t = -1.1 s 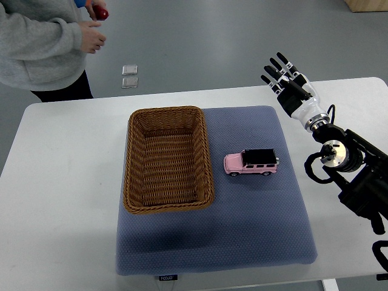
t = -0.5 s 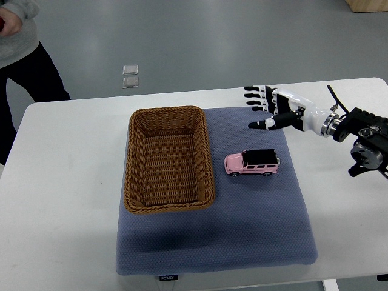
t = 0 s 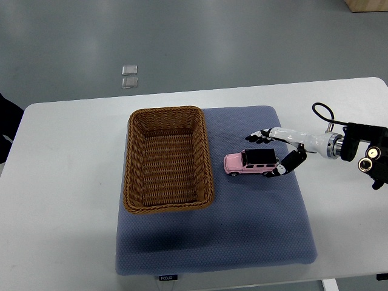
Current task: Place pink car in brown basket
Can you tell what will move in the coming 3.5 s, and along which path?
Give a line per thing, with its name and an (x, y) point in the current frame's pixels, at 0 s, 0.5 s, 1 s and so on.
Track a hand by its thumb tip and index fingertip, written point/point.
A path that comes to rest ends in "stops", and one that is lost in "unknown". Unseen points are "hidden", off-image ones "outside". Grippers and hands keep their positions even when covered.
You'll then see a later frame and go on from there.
pink toy car: (251, 162) (252, 161) (252, 160) (260, 119) (198, 118) (166, 146) (168, 151) (171, 156)
black and white robot hand: (267, 175)/(246, 139) (264, 173)/(248, 142) (262, 172)/(250, 145) (271, 131)/(262, 102) (210, 129)/(200, 98) (179, 155)/(165, 128) (204, 124)/(200, 96) (231, 92)/(236, 63)

